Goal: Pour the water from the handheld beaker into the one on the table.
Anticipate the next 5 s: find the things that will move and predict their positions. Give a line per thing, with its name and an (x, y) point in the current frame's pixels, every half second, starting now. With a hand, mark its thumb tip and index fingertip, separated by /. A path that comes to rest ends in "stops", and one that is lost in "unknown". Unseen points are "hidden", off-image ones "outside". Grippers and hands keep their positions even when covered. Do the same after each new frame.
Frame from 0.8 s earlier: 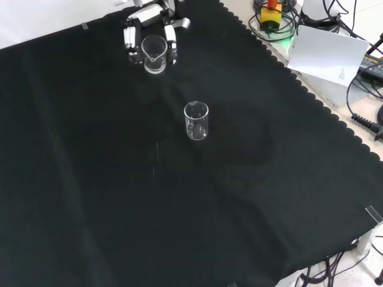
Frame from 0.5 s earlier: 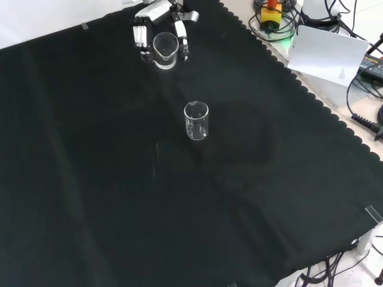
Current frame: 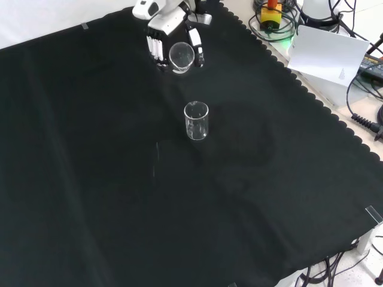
clear glass beaker with spout: (181, 57) (185, 68) (188, 78) (190, 84) (192, 86) (194, 88) (195, 89) (195, 89) (196, 89) (198, 90) (200, 91)
white and black five-fingered robot hand: (200, 65)/(165, 67) (203, 73)/(168, 78) (206, 82)/(172, 89) (209, 87)/(175, 96) (211, 89)/(177, 98) (213, 91)/(179, 100) (214, 92)/(181, 102) (214, 92)/(181, 103) (215, 92)/(182, 104) (217, 92)/(185, 105) (219, 92)/(187, 106)

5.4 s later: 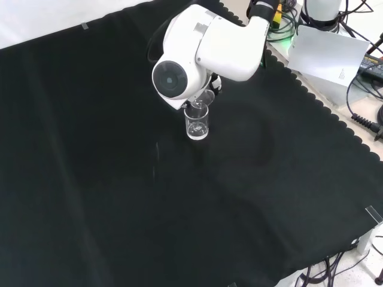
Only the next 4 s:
clear glass beaker with spout: (202, 92) (201, 92) (201, 91) (200, 91) (199, 88) (197, 86) (192, 83) (188, 80) (183, 77)
white and black five-fingered robot hand: (220, 93)/(188, 106) (219, 93)/(188, 106) (219, 93)/(187, 106) (218, 93)/(187, 106) (217, 90)/(186, 103) (215, 88)/(183, 100) (211, 85)/(178, 97) (207, 83)/(172, 93) (202, 80)/(167, 90)

